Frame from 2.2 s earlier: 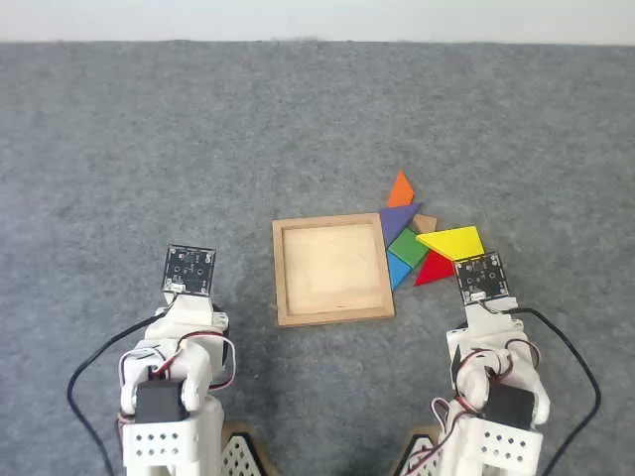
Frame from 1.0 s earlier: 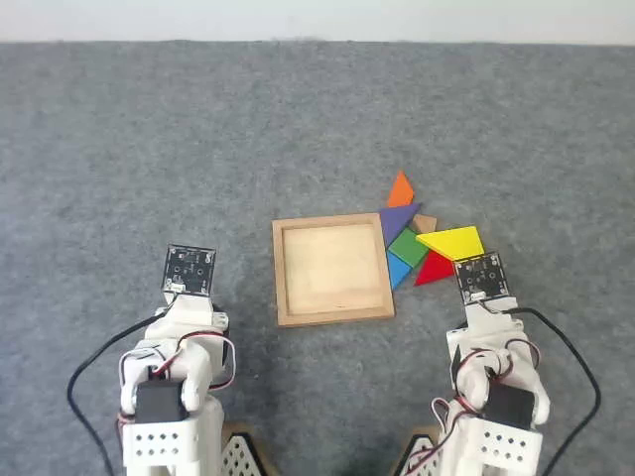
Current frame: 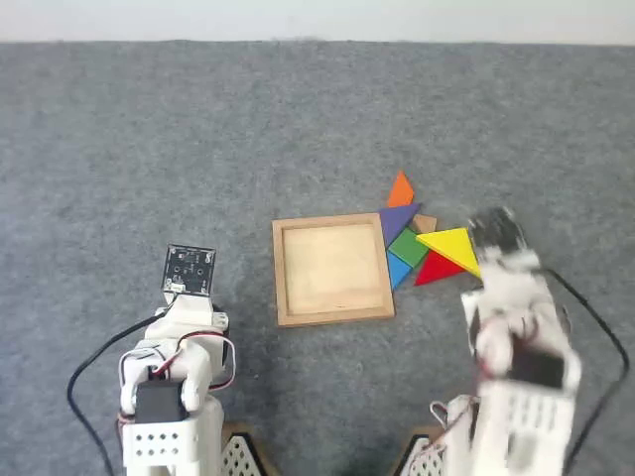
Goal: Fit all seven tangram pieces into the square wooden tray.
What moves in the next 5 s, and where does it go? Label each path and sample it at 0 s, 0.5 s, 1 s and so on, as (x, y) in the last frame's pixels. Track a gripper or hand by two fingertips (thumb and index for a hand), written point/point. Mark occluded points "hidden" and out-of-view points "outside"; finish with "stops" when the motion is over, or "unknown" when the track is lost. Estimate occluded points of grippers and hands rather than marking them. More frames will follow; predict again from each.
large yellow triangle: (458, 248) (458, 248) (461, 246) (466, 241) (471, 235) hidden (479, 226) (481, 221) (481, 218) (482, 220) (494, 261)
large red triangle: (443, 263) (443, 263) (445, 261) (447, 258) (446, 258) (446, 259) (452, 256) (453, 256) (453, 256) (450, 261) (438, 276)
right gripper: (481, 268)/(491, 266) (460, 258)/(480, 243) (450, 252)/(477, 228) (456, 252)/(486, 224) (460, 245)/(489, 219) (458, 245)/(488, 218) (468, 240)/(493, 214) (472, 232)/(494, 208) (473, 228)/(493, 204) (474, 231)/(493, 206) (481, 231)/(494, 213)

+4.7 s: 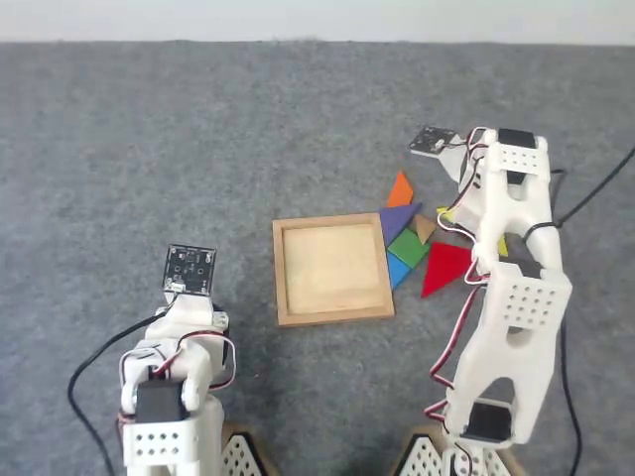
large yellow triangle: (482, 222) (501, 287) (525, 458) hidden hidden hidden (469, 301) (469, 301) (469, 301) (469, 301) hidden
large red triangle: (447, 265) (432, 283) stops
right gripper: (474, 233)/(493, 207) (485, 229)/(495, 216) (510, 223)/(519, 212) (504, 248)/(515, 238) (500, 249)/(511, 241) (490, 247)/(501, 239) (481, 246)/(492, 238) (490, 264)/(500, 255) (497, 298)/(508, 285) (474, 318)/(486, 299) (469, 322)/(483, 299)
human hand: outside outside outside outside outside (526, 440)/(542, 427) (527, 407)/(546, 394) outside outside outside outside

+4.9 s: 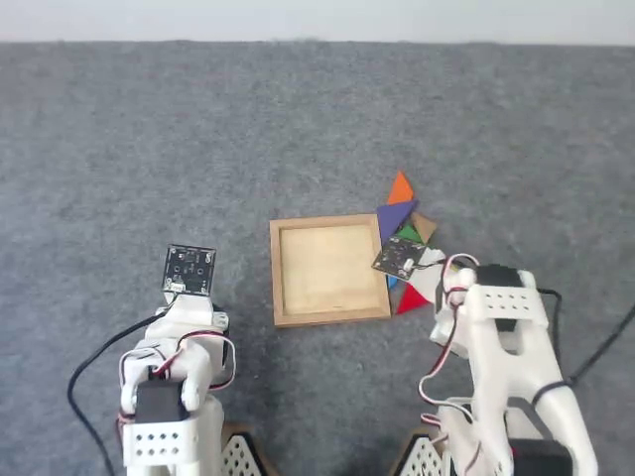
right gripper: (466, 324)/(479, 301) (480, 313)/(497, 292) (494, 301)/(515, 281) (497, 305)/(523, 279) (489, 321)/(519, 289) (486, 323)/(518, 290) (483, 324)/(517, 291) (475, 325)/(513, 293) (465, 325)/(507, 294) (465, 327)/(507, 296) (474, 325)/(509, 298)

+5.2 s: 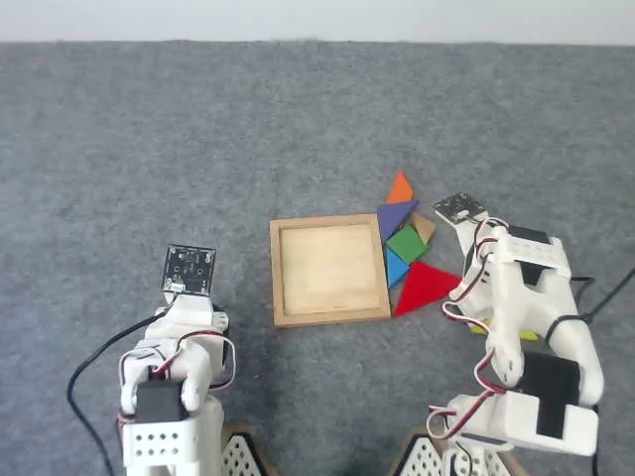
large yellow triangle: (497, 313) (495, 314) (495, 314) (493, 314) (491, 315) (494, 316) (483, 301) (414, 252) hidden hidden hidden
right gripper: (479, 323)/(510, 298) (466, 343)/(508, 301) (475, 339)/(510, 302) (465, 332)/(507, 300) (461, 328)/(506, 302) (466, 326)/(507, 304) (456, 310)/(497, 290) (390, 267)/(424, 238) (333, 274)/(343, 232) (329, 273)/(334, 231) (328, 274)/(331, 229)

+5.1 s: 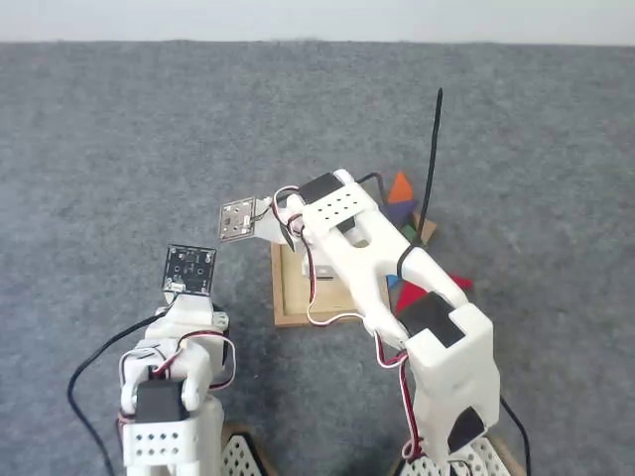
large red triangle: (428, 286) (428, 286) (428, 286) (428, 286) (428, 286) (428, 287) (428, 292) (429, 303) (430, 314) (429, 315) (426, 316)
small blue triangle: (395, 267) (395, 267) (395, 267) (395, 267) (395, 267) hidden hidden hidden (395, 284) stops
right gripper: (327, 275)/(330, 229) (388, 257)/(408, 219) (433, 276)/(463, 244) (432, 302)/(451, 262) (429, 308)/(435, 262) (429, 311)/(432, 265) (430, 317)/(430, 270) (432, 325)/(432, 279) (433, 334)/(434, 288) stops

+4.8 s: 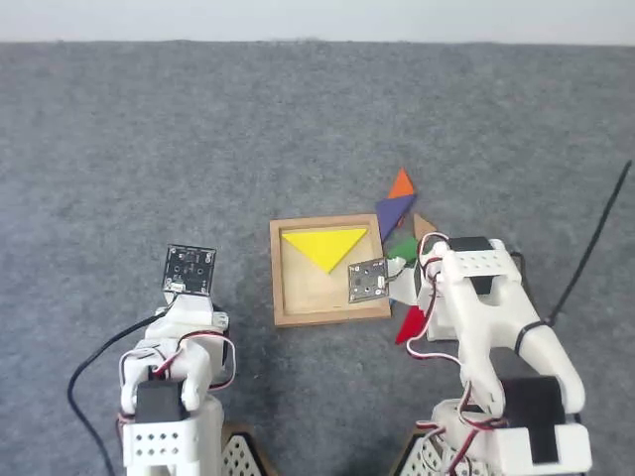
large yellow triangle: (326, 246) (325, 246) (319, 246) (312, 245) stops
large red triangle: (429, 314) (421, 319) (416, 321) (415, 321) (414, 321) (413, 320) (410, 318) (417, 316) (431, 302) stops
square wooden tray: (329, 270) (327, 270) (321, 269) (312, 269) stops
small blue triangle: (395, 284) (393, 283) (387, 283) (378, 285) (378, 285) hidden hidden hidden (378, 285) stops
right gripper: (432, 332)/(442, 287) (425, 337)/(428, 292) (421, 340)/(418, 295) (419, 340)/(415, 294) (416, 338)/(418, 292) (414, 337)/(420, 292) (410, 337)/(413, 291) (414, 337)/(420, 291) (426, 324)/(440, 280) stops

